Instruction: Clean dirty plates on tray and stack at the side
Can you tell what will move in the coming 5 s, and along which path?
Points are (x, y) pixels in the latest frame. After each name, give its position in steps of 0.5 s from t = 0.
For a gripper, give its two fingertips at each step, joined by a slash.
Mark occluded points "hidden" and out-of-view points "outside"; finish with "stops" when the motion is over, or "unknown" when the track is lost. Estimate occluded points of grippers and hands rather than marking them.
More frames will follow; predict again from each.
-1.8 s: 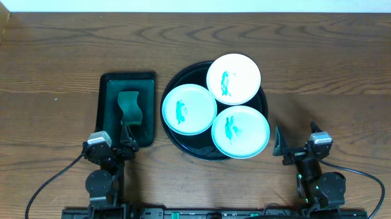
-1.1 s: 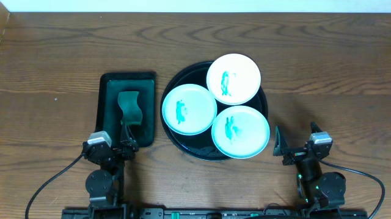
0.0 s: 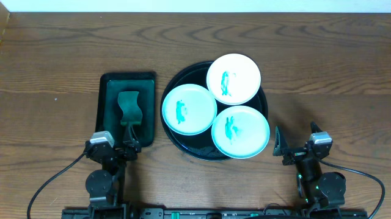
robot's left gripper: (104, 126)/(129, 122) (113, 123)/(136, 119) (112, 128)/(136, 120) (114, 141)/(138, 132) stops
robot's right gripper: (278, 127)/(310, 123) (278, 127)/(310, 123) (278, 127)/(310, 123) (278, 127)/(310, 123) (278, 126)/(310, 121) (262, 144)/(290, 131) (260, 136)/(288, 130) (247, 136)/(274, 130) (242, 123)/(269, 117) (230, 109)/(254, 104) (201, 112)/(220, 108)

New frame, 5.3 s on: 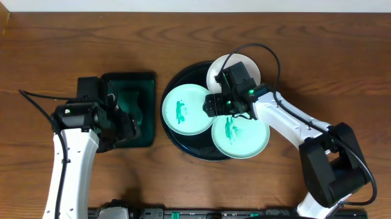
robot's left gripper: (114, 139)/(138, 130) (114, 139)/(138, 130) (114, 139)/(138, 130) (114, 139)/(138, 130) (114, 133)/(137, 121) (121, 119)/(134, 114) (124, 112)/(138, 107) (126, 108)/(138, 104) (126, 105)/(143, 100) (128, 101)/(144, 96) (125, 100)/(139, 97)
robot's right gripper: (204, 107)/(223, 106) (206, 106)/(221, 106) (209, 106)/(212, 106) (210, 108)/(210, 108) (212, 111)/(212, 111) (216, 112)/(216, 112) stops

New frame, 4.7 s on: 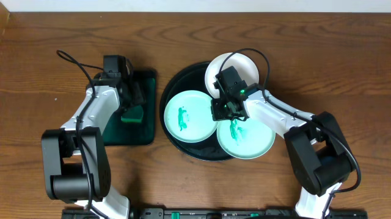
green sponge: (131, 106) (131, 106) (130, 106) (129, 100) (112, 77) (106, 68) (105, 66) (105, 64) (109, 72) (128, 85) (150, 98)
robot's left gripper: (125, 101)/(141, 96) (126, 100)/(139, 97) (131, 101)/(132, 101) (132, 97)/(133, 97) (107, 71)/(109, 71) (104, 65)/(106, 64) (104, 63)/(106, 62) (104, 62)/(106, 61) (106, 68)/(108, 68) (122, 104)/(124, 103) (134, 101)/(136, 101)

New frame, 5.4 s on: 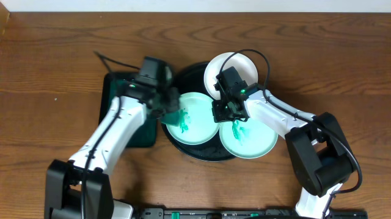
green sponge: (168, 109) (172, 112) (176, 115) (180, 117) (179, 116) (178, 115) (180, 114) (182, 114) (183, 115) (172, 118) (140, 118)
robot's left gripper: (173, 102)/(174, 102) (193, 111)/(194, 111) (175, 112)/(177, 112) (190, 114)/(191, 114) (201, 114)/(202, 114) (175, 111)/(176, 110) (209, 122)/(211, 122) (195, 106)/(197, 106) (176, 112)/(178, 112) (172, 111)/(174, 111) (131, 111)/(133, 110)

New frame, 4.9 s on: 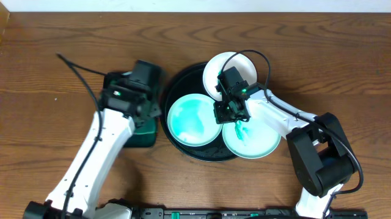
green sponge: (145, 117) (135, 120) (136, 121) (136, 120) (136, 117) (136, 113) (131, 114) stops
mint green plate: (195, 120) (196, 114) (208, 104) (213, 98) (212, 96) (210, 96) (216, 96) (218, 95) (216, 96) (215, 99) (230, 101)
robot's left gripper: (138, 110)/(140, 110) (128, 115)/(130, 115) (130, 115)/(132, 115) (130, 115)/(132, 115) (131, 115)/(132, 114) (130, 105)/(132, 104) (126, 108)/(128, 107) (129, 109)/(130, 109) stops
robot's right gripper: (220, 117)/(220, 117) (218, 103)/(218, 103) (235, 91)/(235, 91) (239, 88)/(239, 88) (237, 81)/(237, 81) (225, 84)/(225, 84) (226, 86)/(226, 86) (226, 87)/(226, 87) (226, 87)/(226, 87) (224, 91)/(224, 91) (255, 89)/(255, 89)

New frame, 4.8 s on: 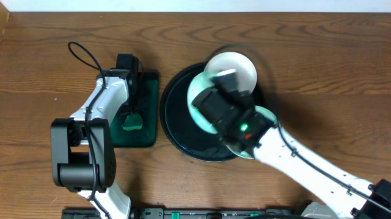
mint green plate: (216, 102) (250, 99) (284, 95) (312, 92) stops
mint green plate: (252, 132) (252, 132) (252, 132) (252, 132) (252, 132) (252, 131) (251, 129) (251, 126) (227, 126) (212, 128) (208, 128)
robot's right gripper: (239, 93)/(239, 93) (298, 81)/(298, 81) (337, 101)/(337, 101) (326, 105)/(334, 114) (325, 90)/(335, 98) (293, 118)/(307, 125) (272, 127)/(287, 135) (275, 137)/(275, 137) (252, 129)/(252, 129) (236, 130)/(236, 130) (232, 128)/(232, 128)

